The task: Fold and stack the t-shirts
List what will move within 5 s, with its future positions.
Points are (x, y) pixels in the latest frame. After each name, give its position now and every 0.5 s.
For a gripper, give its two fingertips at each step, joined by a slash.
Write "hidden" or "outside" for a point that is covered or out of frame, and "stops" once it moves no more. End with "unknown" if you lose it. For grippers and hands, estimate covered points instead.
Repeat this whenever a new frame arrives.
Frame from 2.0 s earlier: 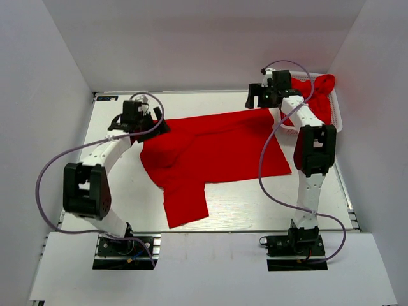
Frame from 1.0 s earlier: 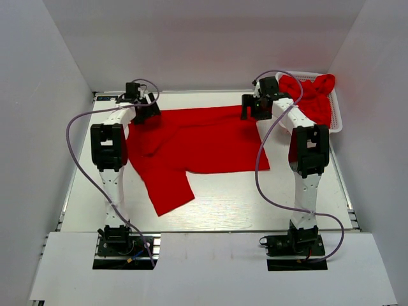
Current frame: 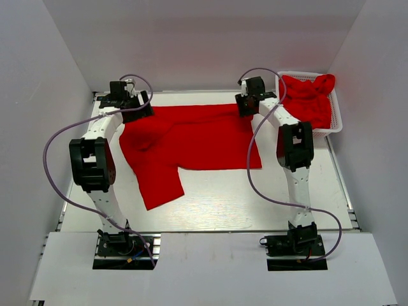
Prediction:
robot's left gripper: (136, 118)/(154, 113) (137, 123)/(155, 118) (138, 125)/(155, 119) (138, 126)/(155, 121) (137, 129)/(155, 123) (139, 130)/(156, 125) (141, 161)/(160, 154) (137, 208)/(157, 197) (142, 210)/(155, 202) (148, 211)/(153, 208) (152, 206)/(152, 206)
robot's right gripper: (241, 115)/(249, 112) (245, 116)/(247, 115) (244, 115)/(244, 115) (247, 113)/(247, 113) (243, 118)/(256, 114) (234, 111)/(251, 107) (239, 124)/(256, 124) (251, 148)/(270, 152) (255, 148)/(274, 152) (257, 152)/(275, 156) (256, 164)/(275, 167)

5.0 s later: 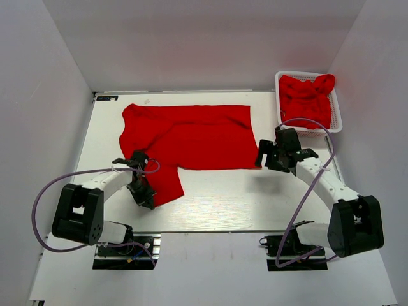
red t-shirt: (184, 144) (185, 142) (185, 141) (186, 140) (187, 137) (187, 133) (187, 129) (186, 128) (185, 128) (185, 128) (189, 133)
robot's left gripper: (152, 207)/(152, 207) (152, 189)/(152, 189) (153, 184)/(153, 184) (155, 174)/(155, 174) (154, 147)/(154, 147) (147, 125)/(147, 125) (143, 110)/(143, 110) (141, 104)/(141, 104) (133, 103)/(143, 102) (128, 106)/(146, 100) (142, 129)/(159, 123)
robot's right gripper: (256, 163)/(275, 167) (250, 163)/(267, 167) (249, 164)/(265, 168) (256, 164)/(257, 164) (255, 150)/(255, 150) (255, 135)/(255, 135) (254, 123)/(254, 123) (254, 117)/(254, 117) (249, 114)/(256, 115) (239, 111)/(257, 111) (225, 112)/(242, 110)

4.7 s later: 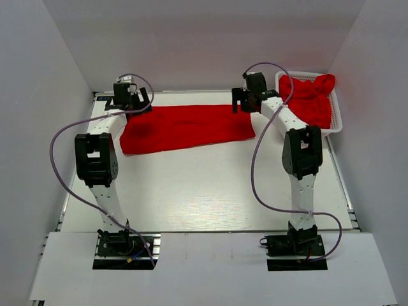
red t-shirt: (185, 128) (192, 136) (200, 144) (205, 149) (207, 152) (207, 152) (207, 152) (207, 152) (207, 152) (207, 153) (208, 146)
robot's left gripper: (134, 112)/(152, 106) (144, 133)/(160, 126) (164, 104)/(178, 100) (210, 106)/(221, 105) (207, 105)/(219, 104) (165, 125)/(185, 124) (156, 192)/(175, 190) (170, 198)/(185, 198) (177, 201)/(181, 202) (177, 203)/(177, 203) (181, 186)/(181, 186)
robot's right gripper: (234, 110)/(252, 109) (226, 124)/(242, 122) (219, 170)/(235, 166) (182, 211)/(191, 199) (185, 199)/(196, 185) (211, 194)/(230, 190) (217, 205)/(236, 206) (214, 206)/(231, 207) (218, 208)/(227, 208) (225, 211)/(225, 211) (224, 198)/(224, 198)

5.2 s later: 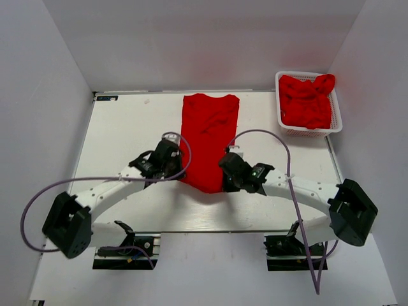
red t-shirt: (208, 143) (208, 137) (208, 133) (208, 131) (208, 130) (208, 130) (208, 130) (208, 130) (209, 131) (207, 154) (206, 159)
robot's left gripper: (184, 174)/(184, 174) (186, 145)/(186, 145) (185, 134)/(185, 134) (188, 130)/(188, 130) (180, 123)/(198, 119) (170, 119)/(188, 116) (166, 158)/(185, 157) (172, 158)/(186, 158) (183, 159)/(183, 159) (179, 185)/(179, 185) (178, 188)/(178, 188)
robot's right gripper: (224, 186)/(224, 186) (231, 157)/(231, 157) (230, 137)/(230, 137) (230, 133)/(230, 133) (221, 119)/(233, 123) (226, 121)/(244, 127) (225, 160)/(243, 163) (222, 160)/(236, 163) (228, 163)/(228, 163) (233, 186)/(233, 186) (230, 191)/(230, 191)

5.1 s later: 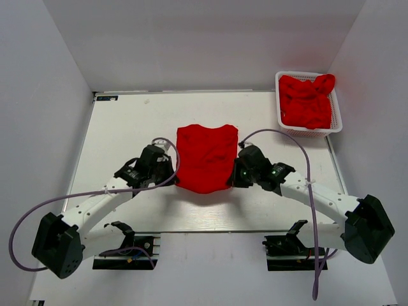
red t-shirt: (206, 158) (207, 147) (208, 143) (208, 140) (208, 140) (208, 138) (208, 138) (208, 138) (199, 133) (167, 117) (136, 108)
robot's left gripper: (178, 180)/(178, 180) (182, 144)/(182, 144) (181, 127)/(181, 127) (181, 121)/(181, 121) (184, 128)/(184, 128) (173, 115)/(191, 109) (167, 116)/(185, 112) (181, 141)/(189, 140) (179, 131)/(179, 131) (142, 112)/(142, 112) (111, 104)/(111, 104)
robot's right gripper: (229, 182)/(229, 182) (234, 149)/(234, 149) (235, 131)/(235, 131) (232, 123)/(232, 123) (232, 127)/(232, 127) (224, 114)/(233, 118) (226, 106)/(240, 114) (242, 132)/(258, 139) (254, 145)/(273, 151) (264, 130)/(283, 138) (264, 123)/(282, 131)

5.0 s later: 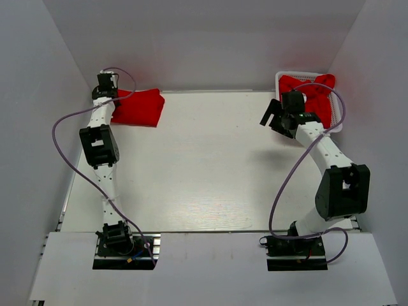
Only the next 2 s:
red t-shirt: (136, 108) (129, 106) (124, 106) stops
robot's left gripper: (112, 104)/(112, 104) (94, 102)/(109, 99) (108, 97)/(128, 92) (183, 140)/(204, 140) (181, 145)/(203, 146)
robot's right gripper: (264, 123)/(282, 131) (265, 125)/(283, 133) (266, 124)/(285, 132) (259, 154)/(276, 160) (257, 153)/(274, 159)

